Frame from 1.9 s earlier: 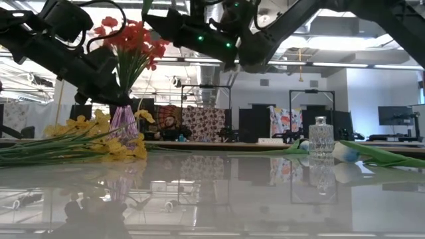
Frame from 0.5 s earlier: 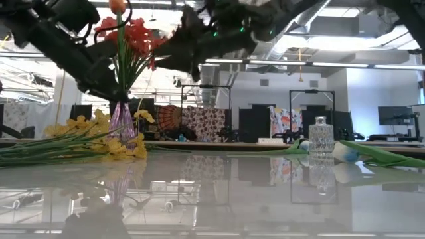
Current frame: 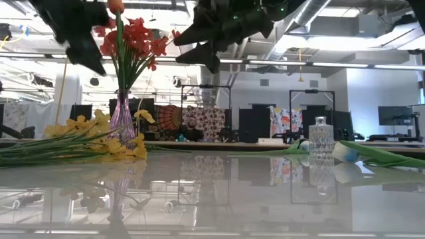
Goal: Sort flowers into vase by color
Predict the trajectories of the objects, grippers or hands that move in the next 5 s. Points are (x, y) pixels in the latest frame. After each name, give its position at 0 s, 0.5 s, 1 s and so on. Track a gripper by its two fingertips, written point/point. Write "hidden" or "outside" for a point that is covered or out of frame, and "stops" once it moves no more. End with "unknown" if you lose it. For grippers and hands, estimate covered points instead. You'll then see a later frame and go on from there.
red tulip: hidden hidden hidden hidden hidden hidden hidden (73, 15) (54, 26) (59, 25) (87, 13)
robot's left gripper: (105, 74)/(102, 61) (33, 9)/outside outside outside outside outside outside (46, 17)/(46, 16) (67, 36)/(67, 36) (23, 37)/(23, 36) (58, 20)/(58, 19)
robot's right gripper: (175, 41)/(177, 59) (185, 17)/(179, 42) (217, 17)/(204, 43) (215, 7)/(205, 42) outside/(210, 36) outside/(193, 7) outside outside/(151, 0) outside/(135, 32) outside/(144, 20) outside/(135, 20)

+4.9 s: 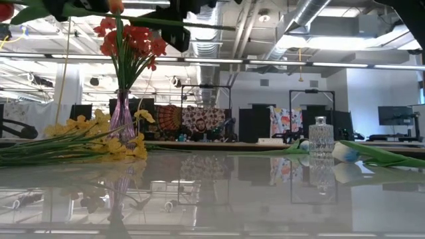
red tulip: (85, 13) (94, 13) (103, 12) (121, 17) (138, 23) (234, 2) hidden hidden hidden hidden (153, 1)
robot's left gripper: (56, 19)/(55, 19) (74, 22)/(74, 22) (86, 22)/(86, 21) (91, 22)/(90, 21) outside outside outside outside outside outside outside
robot's right gripper: outside/(137, 24) outside/(137, 27) (138, 1)/(144, 32) (145, 20)/(146, 23) (181, 34)/(181, 35) outside outside outside outside outside outside/(173, 7)

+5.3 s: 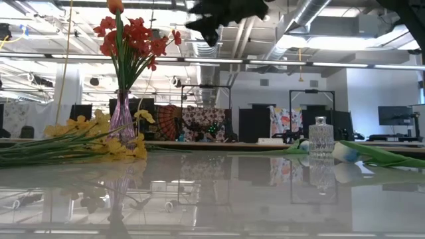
orange tulip: (120, 52) (120, 52) (120, 52) (119, 52) (119, 52) (117, 51) (114, 50) (110, 49) (103, 47) (94, 45) (93, 44)
red tulip: (153, 2) (165, 6) (169, 7) (165, 7) (162, 8) (159, 8) (157, 9) (155, 10) (152, 10) (149, 10) (143, 9)
pink glass vase: (123, 122) (123, 122) (123, 122) (123, 122) (123, 122) (121, 122) (117, 122) (113, 122) (106, 121) (97, 120) (97, 119)
bunch of small red flowers: (133, 58) (133, 58) (133, 58) (133, 58) (133, 58) (131, 58) (127, 57) (124, 57) (118, 55) (112, 54) (110, 53)
robot's left gripper: outside (165, 19)/(165, 19) (166, 20)/(166, 20) (167, 30)/(167, 30) (164, 23)/(164, 23) (149, 28)/(149, 28) (147, 39)/(147, 39) (144, 38)/(144, 38) (141, 27)/(141, 27) (139, 40)/(139, 40) (131, 29)/(131, 29)
robot's right gripper: (189, 10)/(186, 24) (201, 26)/(198, 33) (200, 28)/(198, 33) (205, 51)/(204, 56) (200, 58)/(198, 63) (197, 56)/(196, 60) (195, 54)/(193, 59) (196, 55)/(195, 60) (197, 57)/(195, 62) (198, 59)/(196, 63) (200, 62)/(199, 67)

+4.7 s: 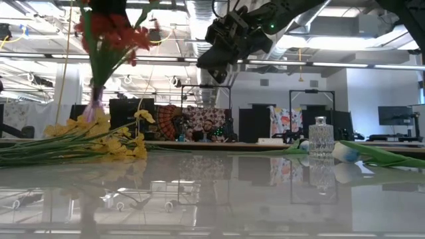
orange tulip: (91, 44) (94, 44) (97, 45) (92, 44) (86, 43) (83, 42) (83, 42) (88, 45) (84, 47) (77, 47) (83, 48)
red tulip: (147, 10) (140, 9) (133, 8) (131, 9) (129, 11) (127, 12) (128, 12) (124, 18) (118, 30) (111, 43) (111, 52)
pink glass vase: (94, 119) (99, 119) (104, 119) (97, 118) (91, 117) (87, 117) (86, 117) (93, 119) stops
bunch of small red flowers: (110, 53) (111, 53) (112, 52) (108, 52) (103, 51) (100, 50) (100, 50) (106, 54) (105, 56) (102, 56) (107, 58)
robot's left gripper: (134, 38)/(134, 38) (130, 28)/(130, 28) (129, 31)/(129, 31) (123, 36)/(123, 36) (119, 39)/(119, 39) (116, 41)/(116, 41) (118, 40)/(118, 40) (115, 43)/(115, 43) (108, 59)/(108, 59) (102, 68)/(102, 68) (101, 46)/(104, 41)
robot's right gripper: (198, 60)/(197, 65) (193, 56)/(191, 60) (164, 52)/(164, 55) (122, 74)/(126, 85) (96, 82)/(105, 92) (88, 86)/(99, 94) (78, 87)/(89, 94) (93, 95)/(97, 98) stops

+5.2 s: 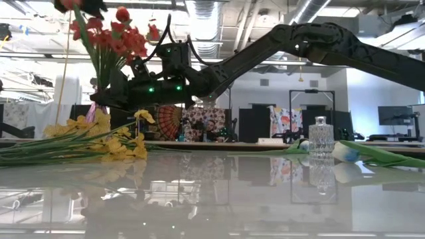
orange tulip: (88, 48) (97, 52) (96, 52) (97, 52) (97, 52) (97, 52) (97, 52) (97, 52) hidden hidden (97, 52)
bunch of yellow flowers: (74, 142) (74, 142) (74, 142) (74, 142) (74, 142) (74, 142) (74, 142) (74, 142) (74, 142) (68, 144) (138, 137)
robot's left gripper: (106, 21)/(109, 15) outside outside outside outside outside outside outside outside outside outside
robot's right gripper: (95, 94)/(100, 98) (99, 97)/(107, 104) (139, 100)/(144, 109) (156, 128)/(166, 133) (157, 145)/(164, 141) (167, 127)/(174, 125) (181, 68)/(201, 83) (107, 71)/(143, 97) (17, 130)/(51, 169) (46, 180)/(52, 187) (141, 122)/(142, 122)

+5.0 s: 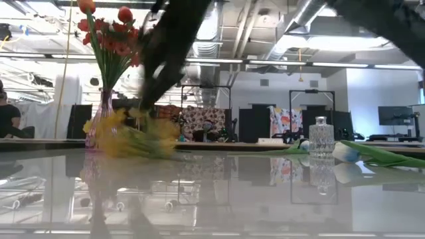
bunch of yellow flowers: (138, 137) (196, 145) (196, 145) (222, 114) (249, 82) (290, 46) (306, 59) (307, 70) (308, 82) (308, 90) (310, 93)
robot's right gripper: (141, 122)/(142, 122) (240, 84)/(243, 85) (211, 120)/(230, 127) (210, 162)/(222, 160) (234, 107)/(234, 108) (282, 61)/(282, 61) (300, 70)/(301, 70) (303, 74)/(304, 74) (301, 85)/(308, 86) (306, 80)/(317, 81) (293, 36)/(299, 51)

